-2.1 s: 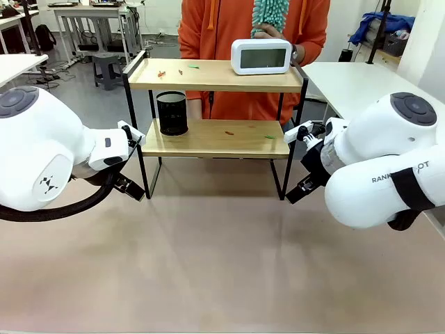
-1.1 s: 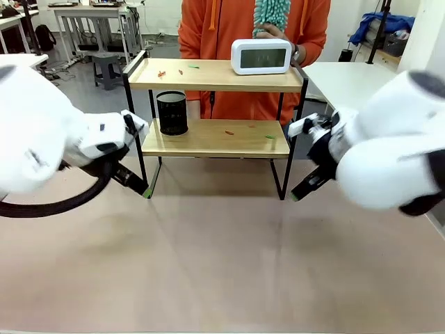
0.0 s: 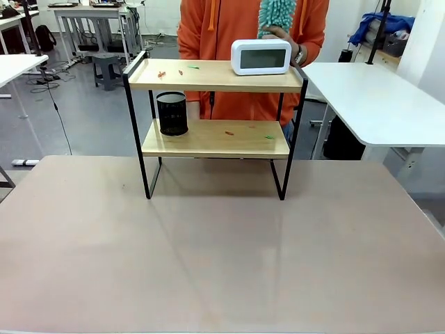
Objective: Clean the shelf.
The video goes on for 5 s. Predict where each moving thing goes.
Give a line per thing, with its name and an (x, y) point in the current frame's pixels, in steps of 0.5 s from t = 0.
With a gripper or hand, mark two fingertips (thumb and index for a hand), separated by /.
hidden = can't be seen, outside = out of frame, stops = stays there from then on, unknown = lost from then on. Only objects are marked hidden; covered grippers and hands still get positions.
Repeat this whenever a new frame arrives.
teal microfiber duster: (278, 6) (311, 44) (343, 83) (350, 89) (350, 90) (351, 91) (352, 91) (353, 92) (351, 95) (424, 102) (431, 143)
right gripper: outside outside outside (412, 73)/(418, 110) (374, 79)/(380, 116) (363, 78)/(368, 114) (360, 85)/(363, 109) (358, 95)/(360, 105) (359, 98)/(360, 104) outside outside
hand on the right: (274, 27)/(263, 29) (299, 46)/(291, 54) (325, 65)/(319, 79) (330, 68)/(325, 83) (329, 68)/(325, 83) (329, 69)/(325, 84) (330, 69)/(325, 85) (329, 77)/(321, 93) (323, 97)/(310, 113) outside (275, 132)/(277, 143)

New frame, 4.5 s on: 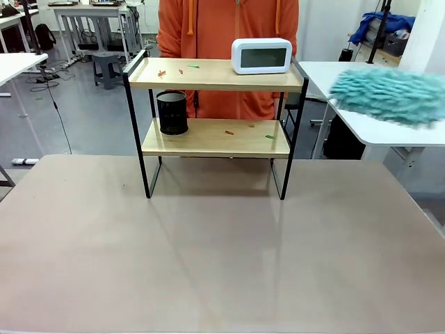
teal microfiber duster: (424, 102) (431, 143) (437, 128) (437, 128) (437, 128) (432, 112) (402, 46) (362, 50) (341, 56) (284, 59) (245, 64)
white digital clock: (261, 56) (261, 56) (261, 56) (261, 52) (262, 34) (262, 1) (253, 0) (250, 1) (253, 1) (263, 0) hidden
right gripper: outside outside outside outside outside outside outside (391, 80)/(388, 73) (366, 82)/(364, 76) (301, 80)/(302, 73) (263, 83)/(265, 76)
hand on the left: outside outside outside outside (204, 129)/(199, 140) (200, 129)/(196, 140) (189, 132)/(185, 143) outside outside (195, 134)/(191, 144) (200, 133)/(196, 144)
hand on the right: outside (275, 132)/(277, 143) (295, 144)/(298, 152) (291, 15)/(299, 17) (270, 22)/(258, 29) (269, 0)/(257, 0) (264, 2)/(242, 0) (259, 3)/(237, 0) (262, 1)/(241, 0) (271, 1)/(252, 0) (284, 3)/(265, 1)

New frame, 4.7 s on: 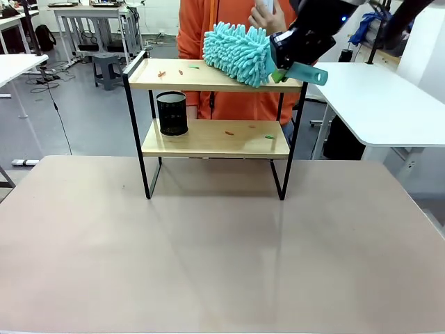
teal microfiber duster: (261, 60) (234, 67) (233, 71) (270, 73) (307, 74) (438, 83) (444, 124) (444, 106) (444, 106) (444, 106) (442, 124)
white digital clock: (266, 0) hidden hidden hidden (291, 0) (290, 0) (285, 4) (266, 27) (266, 58) stops
black mesh pen holder: (172, 113) (172, 113) (172, 113) (172, 113) (172, 113) (172, 113) (172, 113) (172, 113) (172, 113) (172, 112) (222, 29)
crumpled orange paper scrap: (161, 74) (157, 76) (158, 102) (169, 161) (180, 221) stops
small orange paper scrap: (180, 72) hidden hidden hidden (173, 218) stops
green paper scrap: (193, 67) hidden hidden hidden (165, 241) stops
right gripper: (275, 79)/(277, 72) (255, 86)/(257, 78) (264, 91)/(264, 84) (316, 96)/(314, 88) (368, 100)/(364, 93) outside outside outside outside outside outside
hand on the left: (195, 134)/(191, 144) (204, 133)/(200, 143) (210, 132)/(206, 143) (212, 132)/(207, 143) (213, 132)/(209, 143) (212, 132)/(207, 143) (210, 132)/(206, 143) (206, 129)/(201, 137) (195, 118)/(186, 113) (191, 110)/(157, 121) (214, 14)/(221, 27)
hand on the right: (275, 1)/(256, 0) (290, 4)/(271, 2) (299, 5)/(280, 2) (299, 2)/(280, 1) (300, 0)/(280, 0) (299, 0)/(279, 0) (295, 1)/(277, 3) (277, 4)/(275, 13) (257, 8)/(277, 0) (291, 138)/(293, 152) (286, 141)/(289, 153)

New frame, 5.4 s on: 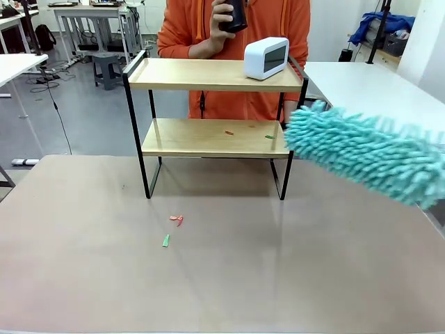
teal microfiber duster: (412, 167) (367, 169) (336, 155) (307, 137) (297, 135) (291, 137) (279, 141) (258, 148) (246, 185) (276, 188) (364, 147)
black mesh pen holder: (232, 13) (237, 18) (249, 18) (264, 16) (266, 17) (265, 18) (263, 18) (259, 17) (254, 15) (249, 11) (247, 10)
red paper scrap: (229, 133) (229, 133) (229, 133) (229, 133) (229, 133) (229, 133) (229, 133) hidden (172, 221) stops
small orange paper scrap: (251, 126) hidden hidden (251, 126) (251, 126) (251, 126) (251, 126) hidden (147, 230) stops
green paper scrap: (269, 137) hidden hidden hidden hidden hidden hidden hidden (202, 213) stops
right gripper: outside (407, 205)/(405, 197) (368, 184)/(369, 177) (320, 158)/(323, 151) (304, 156)/(308, 151) (296, 161)/(300, 157) (283, 167)/(288, 163) (265, 175)/(270, 170) (282, 205)/(283, 198) (324, 208)/(324, 200) (366, 194)/(364, 186)
hand on the left: (226, 0)/(233, 8) (231, 2)/(239, 14) (244, 2)/(253, 14) (260, 2)/(268, 13) (262, 2)/(270, 14) (260, 3)/(268, 15) (257, 3)/(265, 16) (254, 3)/(261, 17) (249, 1)/(256, 13) (244, 0)/(252, 9) (242, 0)/(250, 8)
hand on the right: (285, 141)/(287, 153) (287, 141)/(289, 153) (294, 142)/(296, 155) (302, 144)/(302, 157) outside outside outside outside (293, 143)/(296, 157) stops

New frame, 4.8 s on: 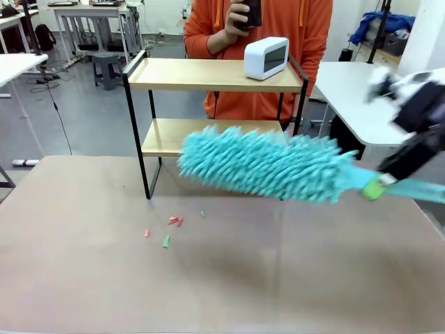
teal microfiber duster: (314, 172) (439, 109) (444, 139) (444, 138) (444, 138) (438, 127) (432, 117) (413, 138) (389, 166) (366, 195) (353, 191)
black mesh pen holder: (247, 10) (248, 10) (250, 12) (233, 41) (181, 108) (177, 112) (173, 116) (172, 117) (172, 117) (172, 117) hidden
left gripper: outside outside outside outside outside outside (88, 86)/(131, 115) (121, 107)/(158, 133) (163, 133)/(192, 154) (204, 160)/(227, 175) (215, 177)/(233, 185)
right gripper: (366, 194)/(364, 186) outside outside outside outside outside outside outside outside (444, 196)/(441, 185) (436, 192)/(430, 182)
hand on the left: (242, 0)/(250, 8) (243, 0)/(250, 8) (245, 0)/(252, 10) (225, 26)/(232, 40) (199, 102)/(161, 115) (202, 107)/(177, 115) (205, 112)/(193, 115) outside outside outside outside
hand on the right: (289, 142)/(292, 156) (290, 142)/(293, 156) (292, 143)/(294, 157) (293, 144)/(295, 158) (293, 145)/(296, 159) (297, 146)/(300, 159) (301, 147)/(304, 159) (298, 146)/(300, 159) (293, 145)/(295, 158) (288, 144)/(290, 157) (285, 143)/(287, 157)

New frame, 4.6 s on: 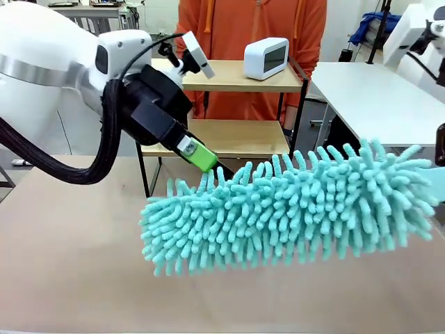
teal microfiber duster: (362, 200) (350, 189) (339, 178) (340, 179) (335, 182) (321, 191) (288, 186) (181, 126) (74, 67) (16, 49) (31, 92)
left gripper: (212, 165)/(234, 180) (216, 180)/(233, 186) (219, 194)/(232, 192) (225, 198)/(232, 194) (223, 203)/(228, 198) (212, 208)/(217, 203) (202, 213)/(208, 207) outside outside outside outside
right gripper: (444, 196)/(441, 185) (434, 191)/(427, 181) (423, 185)/(414, 177) (426, 185)/(415, 177) (418, 173)/(410, 174) (397, 144)/(395, 167) (379, 122)/(382, 162) (376, 132)/(380, 171) (373, 141)/(379, 179) (371, 147)/(378, 184) (371, 147)/(378, 184)
hand on the left: outside outside outside outside outside outside (196, 132)/(192, 143) (195, 132)/(190, 143) (193, 132)/(189, 143) (174, 127)/(168, 136) (128, 114)/(116, 118)
hand on the right: (286, 144)/(289, 157) (284, 143)/(286, 157) (282, 143)/(284, 156) (288, 144)/(290, 157) (293, 146)/(295, 158) (294, 147)/(296, 160) (294, 148)/(297, 161) (293, 148)/(295, 160) (291, 147)/(293, 160) (289, 147)/(291, 159) (287, 146)/(289, 158)

